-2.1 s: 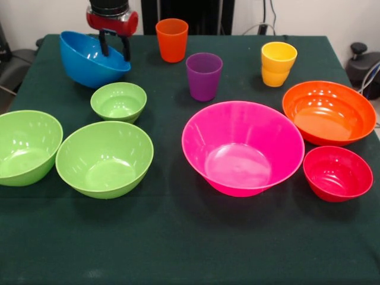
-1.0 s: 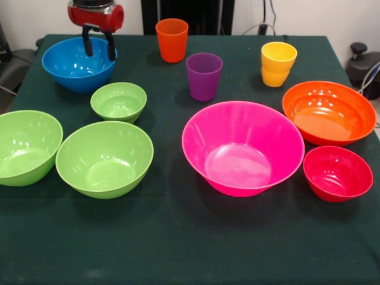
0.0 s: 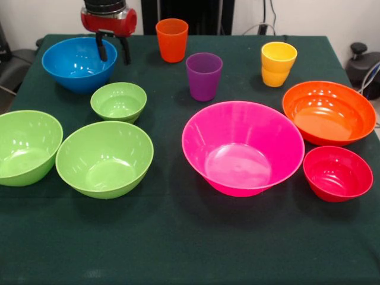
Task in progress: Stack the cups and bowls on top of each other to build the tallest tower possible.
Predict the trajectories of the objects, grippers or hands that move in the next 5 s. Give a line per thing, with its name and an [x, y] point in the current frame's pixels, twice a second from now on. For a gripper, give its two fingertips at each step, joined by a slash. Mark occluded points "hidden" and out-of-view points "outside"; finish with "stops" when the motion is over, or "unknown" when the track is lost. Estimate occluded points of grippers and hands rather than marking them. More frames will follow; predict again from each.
blue bowl: [80, 64] [83, 63] [92, 60] [89, 61] [80, 64] [81, 63] [90, 59] [96, 58] [94, 55] [88, 63] [88, 63]
robot gripper: [104, 60]/[128, 64] [113, 64]/[137, 67] [120, 68]/[143, 71] [116, 68]/[139, 70] [104, 65]/[128, 68] [106, 69]/[131, 77] [108, 78]/[133, 84] [109, 85]/[133, 88] [104, 84]/[128, 86] [92, 72]/[119, 81] [88, 73]/[113, 80]

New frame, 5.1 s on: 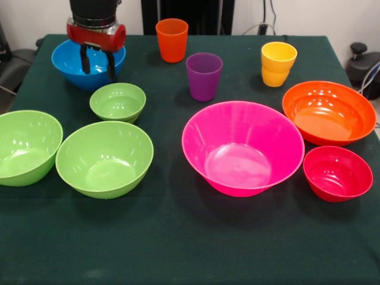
blue bowl: [88, 63] [84, 62] [74, 61] [74, 60] [75, 68] [74, 49] [74, 30] [103, 54] [115, 73] [118, 83] [114, 82]
robot gripper: [87, 73]/[112, 80] [101, 75]/[111, 80] [104, 77]/[113, 80] [103, 76]/[112, 79] [96, 58]/[104, 62] [95, 34]/[104, 39] [96, 12]/[105, 18] [126, 38]/[135, 43] [139, 59]/[148, 63] [142, 70]/[152, 74] [138, 69]/[148, 73]

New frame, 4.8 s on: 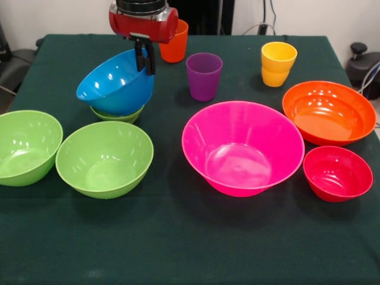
blue bowl: [117, 84] [109, 80] [96, 70] [106, 72] [113, 76] [108, 80] [108, 81] [117, 83] [115, 84] stops
robot gripper: [141, 71]/[151, 75] [133, 66]/[143, 71] [122, 56]/[132, 60] [132, 59]/[142, 64] [138, 66]/[147, 70] [132, 70]/[141, 74] [124, 69]/[137, 75] [115, 69]/[138, 77] [111, 70]/[139, 79] [110, 69]/[138, 78] [116, 66]/[144, 75]

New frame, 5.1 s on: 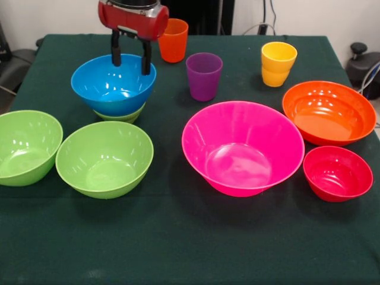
robot gripper: [117, 65]/[145, 74] [143, 73]/[173, 80] [155, 71]/[185, 77] [161, 67]/[191, 74] [186, 71]/[216, 76] [200, 73]/[229, 79] [190, 72]/[218, 79] [207, 63]/[232, 73] [226, 58]/[247, 71] [228, 57]/[246, 72] [236, 56]/[252, 72]

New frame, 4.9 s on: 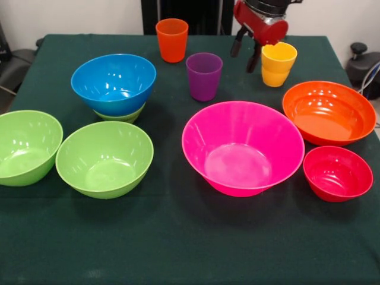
robot gripper: [233, 56]/[249, 72] [248, 55]/[264, 71] [254, 59]/[269, 76] [281, 67]/[296, 84] [280, 70]/[294, 87] [277, 86]/[290, 104] [286, 95]/[300, 113] [290, 97]/[305, 115] [290, 100]/[305, 118] [291, 101]/[305, 120] [297, 103]/[313, 121]

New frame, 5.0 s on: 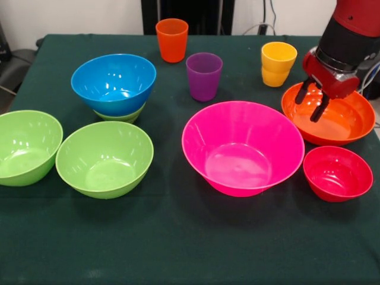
shallow orange bowl: [328, 113] [328, 113] [328, 113] [328, 113] [328, 113] [328, 113] [328, 113] [320, 113] stops
robot gripper: [297, 103]/[313, 121] [296, 104]/[315, 122] [279, 111]/[300, 127] [300, 106]/[322, 124] [328, 102]/[349, 119] [317, 107]/[333, 126] [291, 115]/[305, 131] [286, 118]/[301, 132] [291, 118]/[304, 133] [300, 110]/[311, 129] [308, 99]/[319, 118]

